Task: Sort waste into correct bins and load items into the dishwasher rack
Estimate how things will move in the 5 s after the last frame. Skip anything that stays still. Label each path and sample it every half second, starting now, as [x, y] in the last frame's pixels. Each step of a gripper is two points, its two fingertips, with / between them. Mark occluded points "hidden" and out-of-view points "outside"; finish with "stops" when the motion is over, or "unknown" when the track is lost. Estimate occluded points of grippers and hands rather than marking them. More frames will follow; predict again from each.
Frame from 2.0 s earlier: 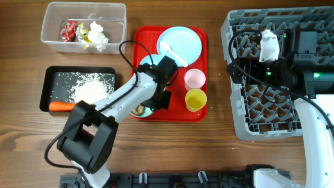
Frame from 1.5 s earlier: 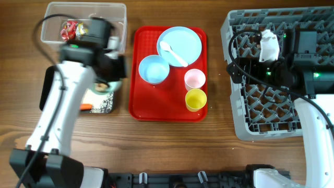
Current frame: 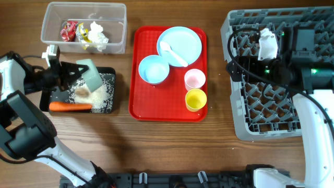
green bowl: [90, 75] [94, 72] [112, 75] [135, 82] [143, 87] [149, 95] [151, 98] stops
brown food scrap: [81, 92] [69, 95] [64, 96] stops
robot's left gripper: [89, 69]/[89, 69] [90, 72]/[90, 72] [129, 67]/[129, 67] [153, 85]/[153, 85] [157, 89]/[157, 89] [167, 100]/[167, 100] [159, 101]/[170, 102] [108, 70]/[135, 63] [74, 79]/[99, 65] stops
robot's right gripper: [227, 67]/[252, 67] [226, 68]/[251, 68] [226, 68]/[251, 69] [226, 68]/[251, 69] [226, 68]/[251, 69] [226, 68]/[251, 69] [226, 68]/[251, 69] [190, 62]/[213, 56] [158, 86]/[178, 81] [162, 94]/[175, 91] [167, 92]/[167, 92]

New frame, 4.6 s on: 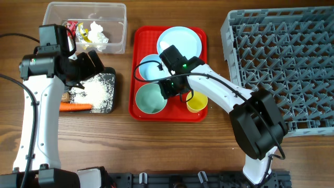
green bowl: [151, 98] [152, 98] [158, 77] [198, 52] [239, 27] [263, 12] [265, 14] [266, 16] [261, 19] [253, 24] [244, 28]
robot's right gripper: [163, 94]/[173, 91] [166, 93]/[167, 93] [176, 69]/[176, 69] [250, 11]/[250, 11] [277, 0]/[277, 0] [269, 8]/[269, 8] [269, 10]/[269, 10] [274, 10]/[274, 10] [262, 17]/[265, 16] [247, 27]/[266, 15] [234, 30]/[254, 16]

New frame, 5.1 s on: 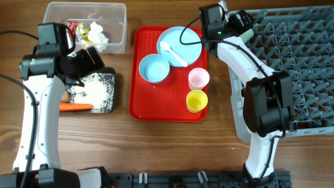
blue bowl: [154, 69] [154, 69] [154, 69] [154, 69] [155, 69] [158, 68] hidden [271, 36] [271, 41] [270, 44] hidden
robot's right gripper: [232, 31]/[252, 18] [199, 33]/[223, 21] [165, 65]/[180, 62] [159, 76]/[168, 76] [163, 78]/[169, 79] [167, 77]/[167, 77] [235, 28]/[235, 28] [284, 39]/[284, 39] [277, 43]/[278, 43] [272, 46]/[272, 46] [240, 60]/[263, 51]

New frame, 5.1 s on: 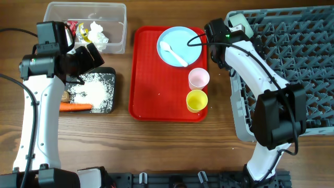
white plastic spoon: [173, 53] [173, 53] [173, 53] [173, 53] [172, 54] [172, 53] [175, 45] [186, 20] hidden hidden hidden
robot's right gripper: [240, 60]/[264, 52] [226, 49]/[255, 44] [183, 33]/[208, 24] [170, 59]/[184, 53] [172, 64]/[181, 60] [175, 62]/[176, 62] [175, 58]/[176, 58] [218, 46]/[219, 46] [305, 86]/[306, 87] [279, 118]/[279, 119] [271, 114]/[271, 115]

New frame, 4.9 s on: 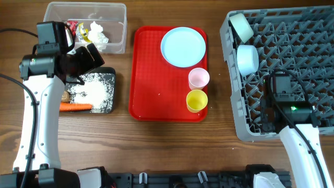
green bowl: [242, 28] [242, 28] [242, 28] [242, 28] [243, 27] [247, 22] [247, 22] [247, 22] [247, 22] [245, 24] [242, 27]
robot's right gripper: [271, 114]/[271, 115] [267, 112]/[267, 120] [263, 101]/[268, 128] [257, 97]/[266, 122] [249, 95]/[259, 120] [244, 95]/[258, 117] [245, 81]/[263, 101] [234, 88]/[256, 100] [211, 98]/[231, 103] [214, 101]/[239, 107] [213, 79]/[238, 84]

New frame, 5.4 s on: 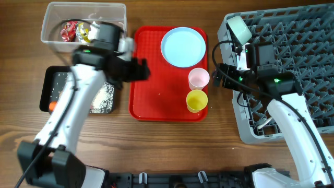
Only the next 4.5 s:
yellow cup: [197, 101] [196, 101] [195, 102] [193, 97] [184, 74] [184, 60] [185, 57] stops
robot's left gripper: [128, 77]/[150, 75] [171, 98]/[185, 101] [182, 97]/[191, 99] [182, 99]/[182, 99] [162, 69]/[162, 69] [177, 61]/[177, 61] [176, 56]/[176, 56] [176, 55]/[176, 55] [182, 58]/[182, 58] [180, 54]/[184, 57]
robot's right gripper: [213, 74]/[238, 80] [219, 74]/[243, 81] [221, 75]/[245, 83] [220, 78]/[245, 86] [199, 77]/[218, 76] [191, 74]/[200, 62] [193, 73]/[193, 54] [191, 72]/[190, 55] [183, 70]/[184, 56] [182, 70]/[183, 56]

